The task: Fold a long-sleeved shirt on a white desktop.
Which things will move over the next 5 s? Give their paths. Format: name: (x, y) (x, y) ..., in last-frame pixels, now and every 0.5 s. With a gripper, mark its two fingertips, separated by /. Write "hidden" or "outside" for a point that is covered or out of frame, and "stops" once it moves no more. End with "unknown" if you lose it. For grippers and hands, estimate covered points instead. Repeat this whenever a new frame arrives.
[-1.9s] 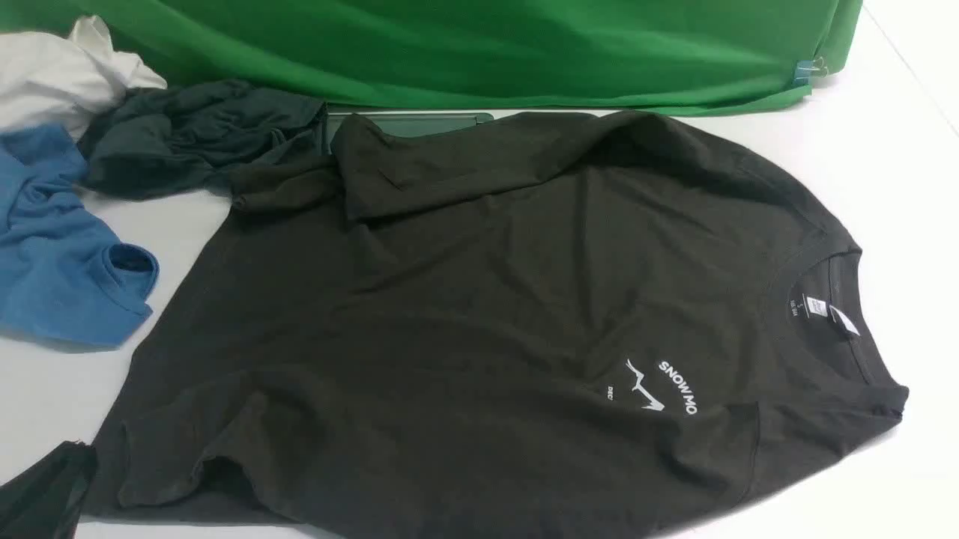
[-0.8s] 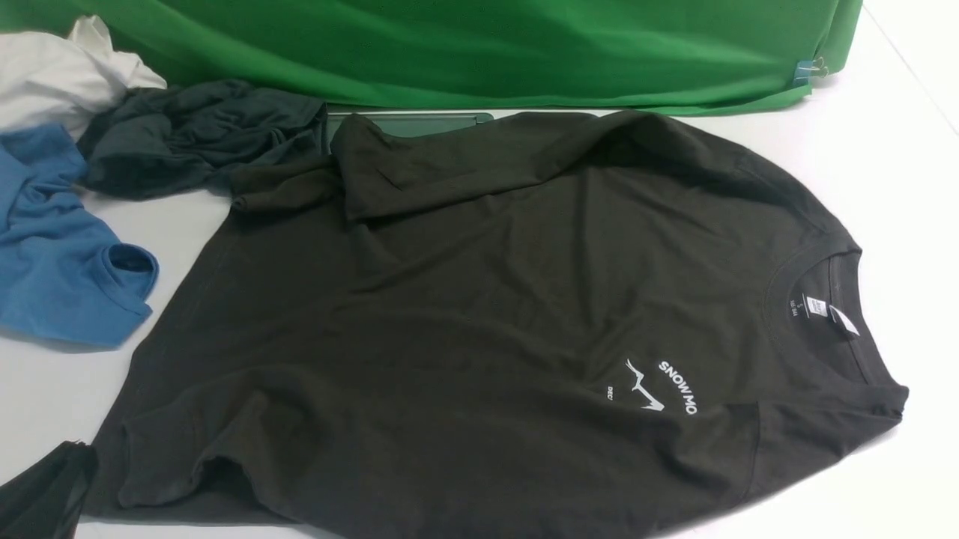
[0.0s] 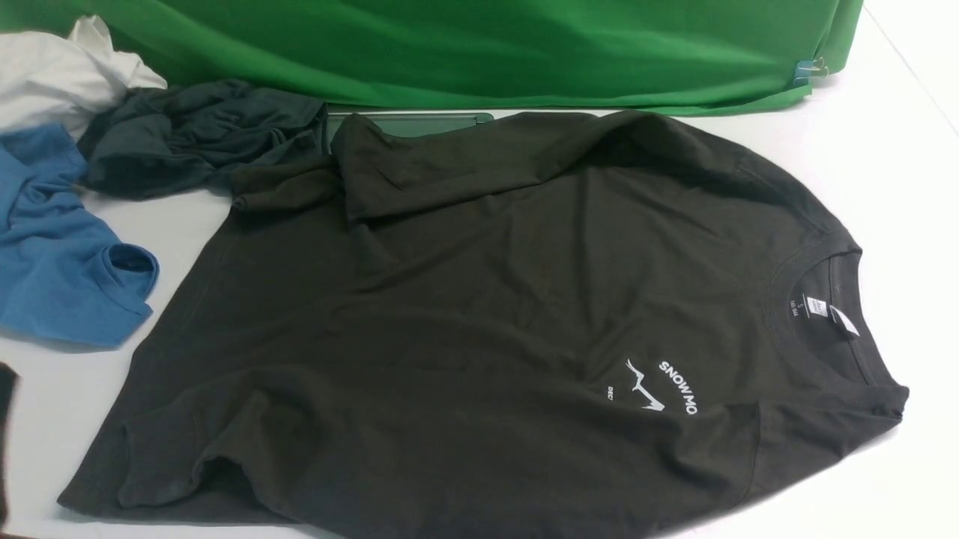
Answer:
robot's left gripper: outside outside outside outside (61, 448)/(68, 445) (53, 440)/(114, 398) (104, 457)/(152, 423) (117, 451)/(153, 427) (123, 451)/(145, 436) (123, 441)/(172, 405) (108, 458)/(161, 419)
robot's right gripper: outside outside outside outside (853, 219)/(887, 205) (834, 239)/(866, 224) (834, 239)/(866, 224) (834, 239)/(866, 224) (834, 239)/(866, 224) (834, 239)/(867, 223) (833, 228)/(866, 213)

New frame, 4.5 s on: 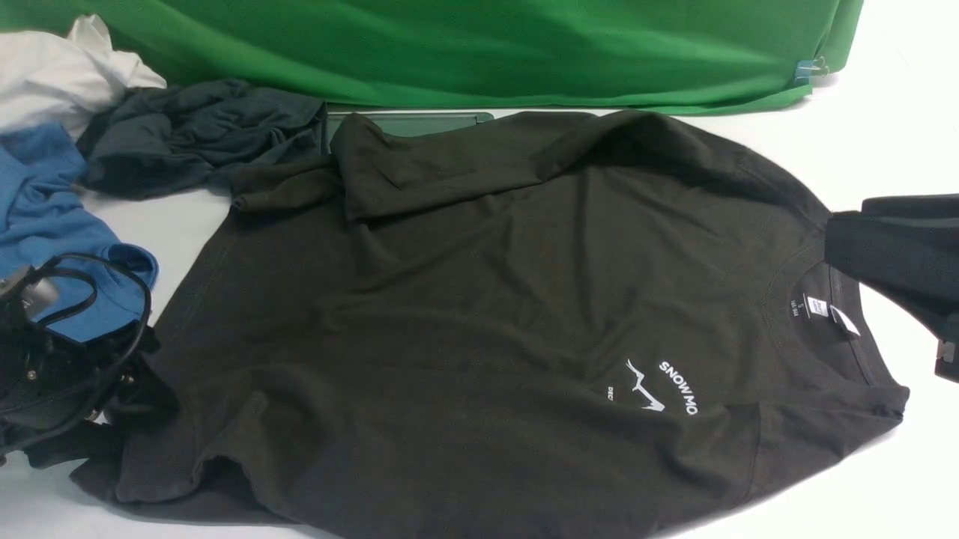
robot's left gripper: (123, 441)/(172, 405) (108, 458)/(161, 419) (78, 458)/(146, 412) (90, 439)/(155, 397) (107, 440)/(148, 413) (118, 432)/(152, 409) (123, 442)/(157, 419) (147, 431)/(154, 426) (122, 408)/(127, 405) (84, 278)/(88, 276) (40, 345)/(77, 326)
robot's right gripper: (834, 239)/(867, 223) (833, 228)/(866, 213) (833, 225)/(866, 211) (833, 223)/(866, 208) (833, 222)/(865, 207) (833, 222)/(865, 207) (833, 222)/(865, 207) (833, 222)/(865, 207) (833, 222)/(865, 207) (831, 219)/(864, 204) (803, 237)/(836, 222)

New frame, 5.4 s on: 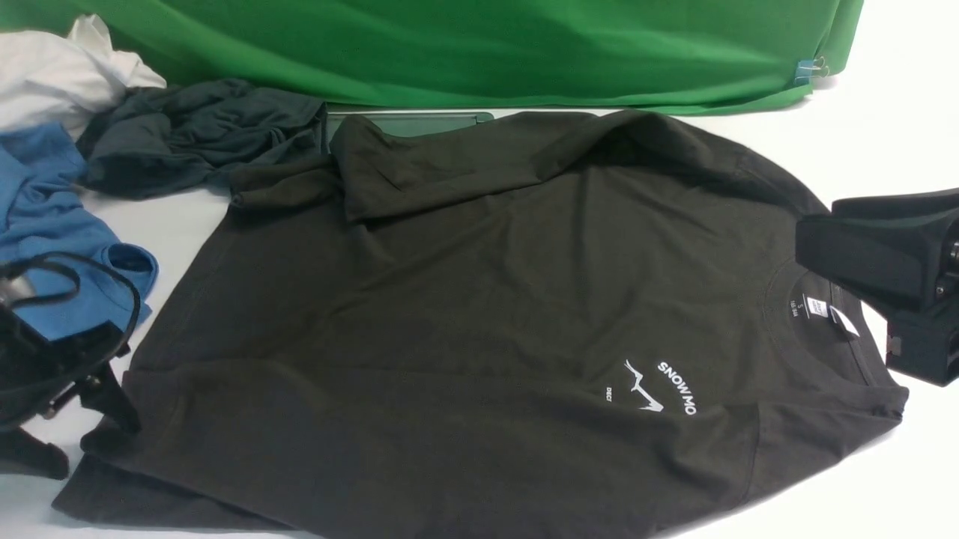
robot's left gripper: (65, 464)/(131, 425) (103, 440)/(141, 413) (123, 426)/(128, 422) (163, 297)/(168, 293) (172, 209)/(175, 205) (177, 210)/(181, 207) (193, 229)/(197, 227) (125, 298)/(174, 280) (167, 156)/(221, 120) (231, 145)/(282, 141) (326, 132)/(370, 117)
robot's right gripper: (804, 239)/(837, 223) (804, 240)/(837, 223) (804, 240)/(837, 223) (803, 231)/(836, 215) (801, 228)/(835, 212) (780, 242)/(812, 226) (782, 258)/(814, 242) (780, 275)/(822, 255) (743, 239)/(818, 204) (689, 216)/(764, 179) (681, 213)/(756, 176)

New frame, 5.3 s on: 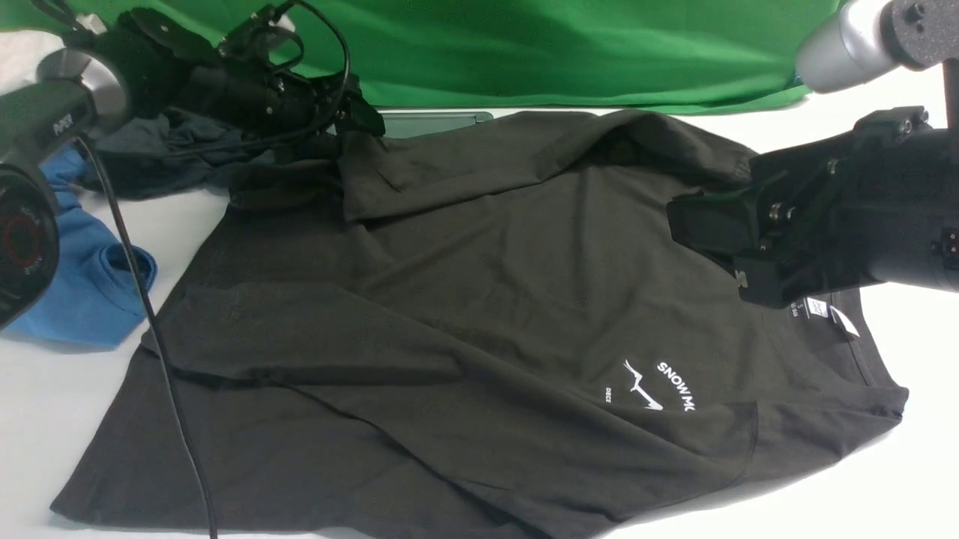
robot's left gripper: (343, 146)/(380, 127) (369, 116)/(370, 116) (319, 118)/(333, 125) (353, 111)/(387, 154) (379, 147)/(382, 150) (381, 87)/(386, 88) (389, 94)/(394, 93) (374, 91)/(381, 91) (359, 220)/(371, 219) (335, 201)/(393, 201) (302, 295)/(364, 286)
robot's right gripper: (682, 214)/(757, 177) (685, 224)/(760, 186) (694, 249)/(766, 203) (691, 241)/(763, 194) (689, 236)/(761, 189) (689, 236)/(761, 189) (687, 229)/(759, 182) (686, 240)/(758, 194) (667, 218)/(740, 173) (665, 213)/(737, 169) (659, 200)/(732, 155)

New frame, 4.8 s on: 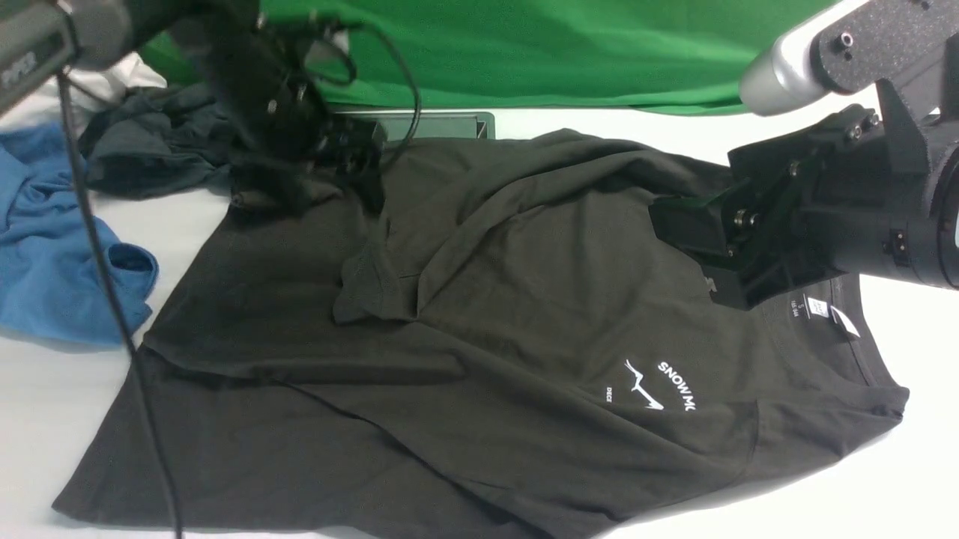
robot's left gripper: (310, 205)/(377, 205) (350, 302)/(388, 287) (365, 288)/(375, 285) (350, 273)/(355, 272) (273, 281)/(277, 280) (228, 295)/(233, 293) (240, 247)/(245, 246) (225, 219)/(230, 218) (212, 243)/(217, 242) (188, 253)/(200, 250) (166, 274)/(233, 260)
robot's right gripper: (665, 212)/(737, 168) (657, 194)/(730, 149) (659, 200)/(732, 155) (659, 200)/(732, 155) (659, 201)/(732, 155) (667, 204)/(736, 142) (769, 87)/(803, 76) (698, 159)/(701, 159) (768, 173)/(773, 173) (773, 154)/(785, 155) (711, 125)/(758, 116)

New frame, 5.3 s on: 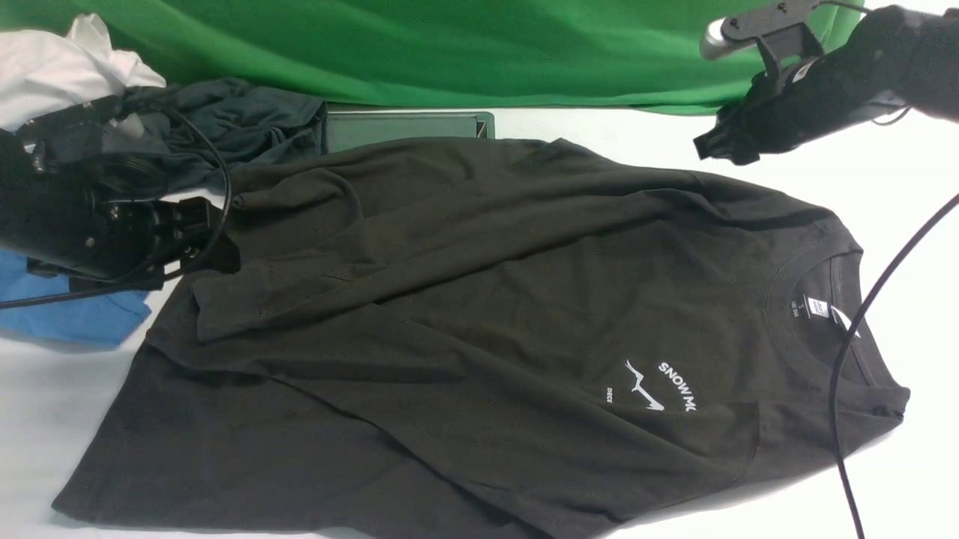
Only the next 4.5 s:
robot's left gripper: (166, 276)/(234, 261) (166, 270)/(231, 257) (165, 268)/(230, 255) (165, 268)/(230, 255) (165, 268)/(230, 256) (166, 272)/(231, 259) (168, 276)/(233, 263) (168, 277)/(233, 264) (170, 284)/(235, 271) (117, 256)/(186, 240)
robot's right gripper: (712, 150)/(739, 141) (703, 183)/(726, 176) (713, 192)/(715, 192) (734, 153)/(736, 152) (689, 215)/(690, 215) (672, 135)/(674, 134) (655, 209)/(657, 208) (655, 196)/(657, 195) (621, 191)/(623, 190) (570, 223)/(573, 222)

